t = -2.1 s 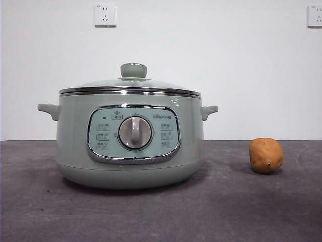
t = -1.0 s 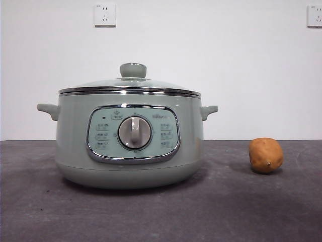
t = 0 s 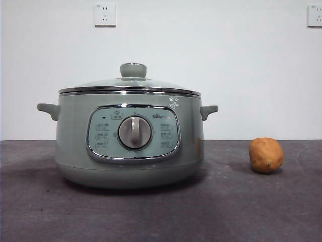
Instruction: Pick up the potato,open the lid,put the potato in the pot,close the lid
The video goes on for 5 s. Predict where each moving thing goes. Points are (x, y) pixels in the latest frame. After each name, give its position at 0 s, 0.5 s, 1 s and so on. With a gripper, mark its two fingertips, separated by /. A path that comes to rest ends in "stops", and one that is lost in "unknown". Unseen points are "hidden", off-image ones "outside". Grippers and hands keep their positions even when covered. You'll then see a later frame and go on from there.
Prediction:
orange-brown potato: (266, 155) (266, 155) (266, 155) (266, 155) (270, 154) (287, 132) (299, 51) (302, 49) (291, 44) (195, 19) (136, 86)
glass pot lid with knob: (131, 84) (131, 84) (131, 84) (131, 84) (131, 84) (131, 84) (131, 84) (131, 84) (131, 77) hidden hidden
left gripper: outside outside outside outside outside outside (102, 23)/(126, 12) (120, 68)/(144, 67) (124, 65)/(148, 66) outside outside
right gripper: outside (281, 10)/(316, 32) (255, 55)/(301, 71) (241, 122)/(280, 126) (253, 151)/(287, 153) (270, 130)/(303, 130) (280, 47)/(319, 49) (284, 45)/(321, 47) (272, 38)/(312, 40) (178, 8)/(213, 22) (123, 84)/(152, 87)

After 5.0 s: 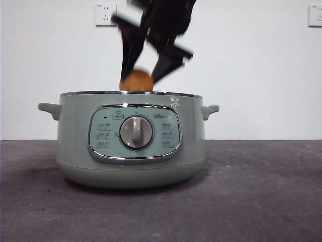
glass pot lid with knob: hidden hidden hidden hidden (135, 39) (139, 77) (136, 83) (130, 84) stops
left gripper: outside outside outside outside (127, 23)/(152, 23) (131, 66)/(156, 66) (128, 75)/(153, 75) (123, 76)/(148, 77) outside outside outside
right gripper: (122, 81)/(152, 83) (124, 120)/(156, 122) (139, 64)/(174, 73) outside outside outside outside outside outside outside outside

